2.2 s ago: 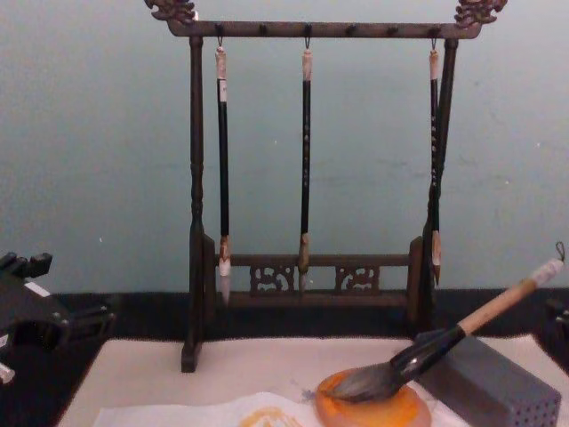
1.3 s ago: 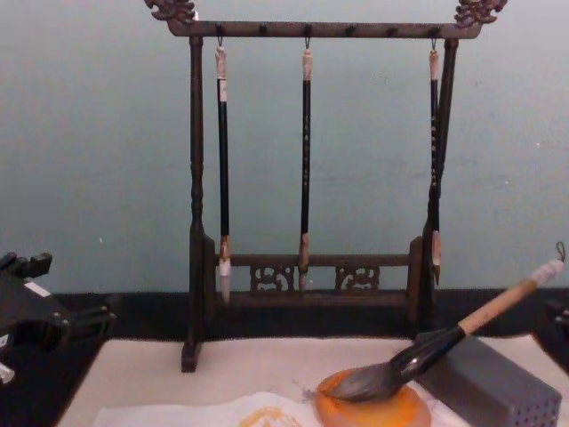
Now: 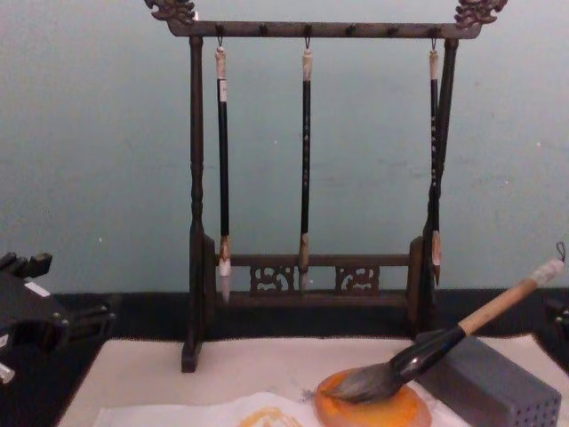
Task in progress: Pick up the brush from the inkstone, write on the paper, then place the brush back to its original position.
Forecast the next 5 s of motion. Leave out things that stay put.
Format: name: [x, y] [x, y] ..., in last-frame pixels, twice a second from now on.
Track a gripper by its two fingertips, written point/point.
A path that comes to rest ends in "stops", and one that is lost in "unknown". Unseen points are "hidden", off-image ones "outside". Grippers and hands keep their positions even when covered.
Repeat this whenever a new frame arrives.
robot's right gripper: [551, 302]/outside [551, 302]/outside [547, 293]/outside [530, 278]/outside [504, 267]/[554, 297] [493, 263]/[538, 303] [498, 266]/[539, 311] [495, 265]/[536, 312] [497, 267]/[533, 308] [507, 278]/[524, 298] [513, 284]/[521, 293]

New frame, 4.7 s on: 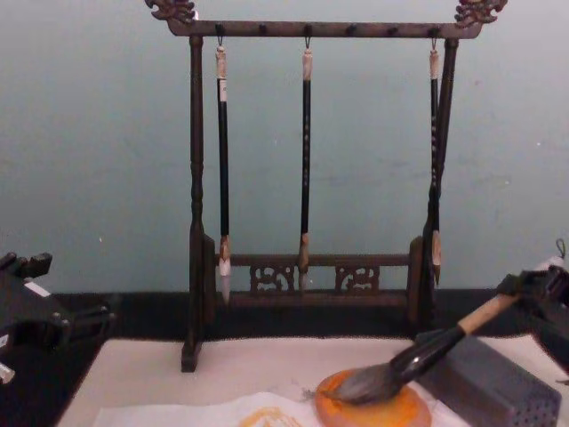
large calligraphy brush with wooden handle: [437, 344] [437, 345] [437, 334] [429, 314] [421, 294] [411, 283] [374, 311] [306, 355] [263, 384] [267, 406] [298, 406]
robot's right gripper: [511, 283]/[522, 294] [513, 284]/[521, 293] [510, 264]/[518, 273] [500, 217]/[508, 225] [474, 166]/[483, 169] [442, 167]/[452, 166] [398, 190]/[408, 185] [323, 223]/[334, 216] [277, 253]/[290, 244] [275, 282]/[288, 272] [304, 284]/[316, 274]

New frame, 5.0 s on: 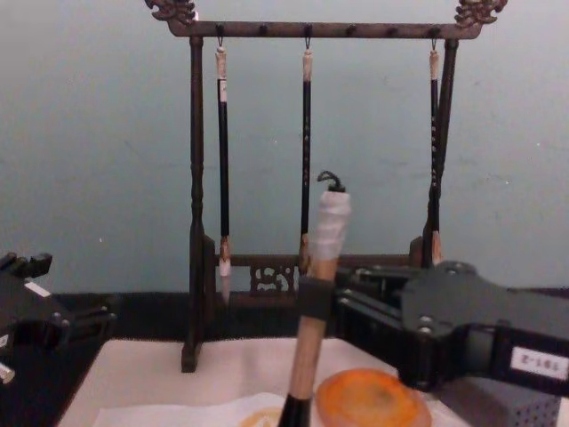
large calligraphy brush with wooden handle: [298, 406] [337, 402] [376, 396] [400, 346] [420, 290] [442, 268] [436, 275] [425, 298] [425, 306] [425, 312] [426, 318]
robot's right gripper: [304, 284]/[316, 274] [357, 295]/[368, 284] [400, 287]/[410, 276] [421, 261]/[431, 252] [450, 171]/[460, 167] [480, 161]/[489, 162] [486, 178]/[493, 183] [475, 208]/[482, 216] [475, 223]/[482, 231] [480, 230]/[487, 238] [479, 235]/[486, 242]

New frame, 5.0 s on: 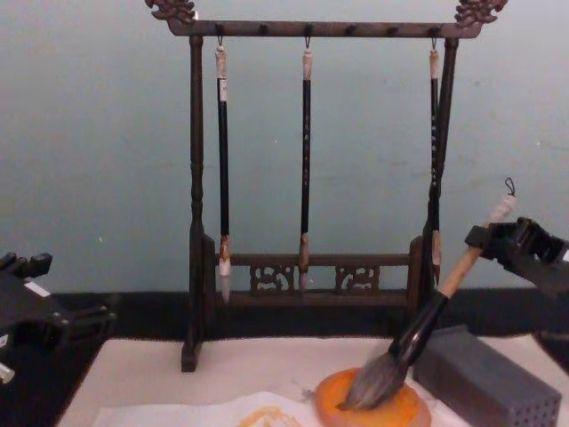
large calligraphy brush with wooden handle: [426, 318] [426, 319] [426, 321] [428, 325] [430, 328] [431, 330] [435, 335] stops
robot's right gripper: [479, 235]/[486, 242] [480, 237]/[487, 244] [478, 236]/[487, 245] [467, 226]/[493, 253] [462, 220]/[500, 259] [462, 220]/[500, 259] [487, 232]/[525, 272] [489, 248]/[530, 287] [500, 256]/[542, 296] [510, 277]/[567, 293] [470, 302]/[536, 283]

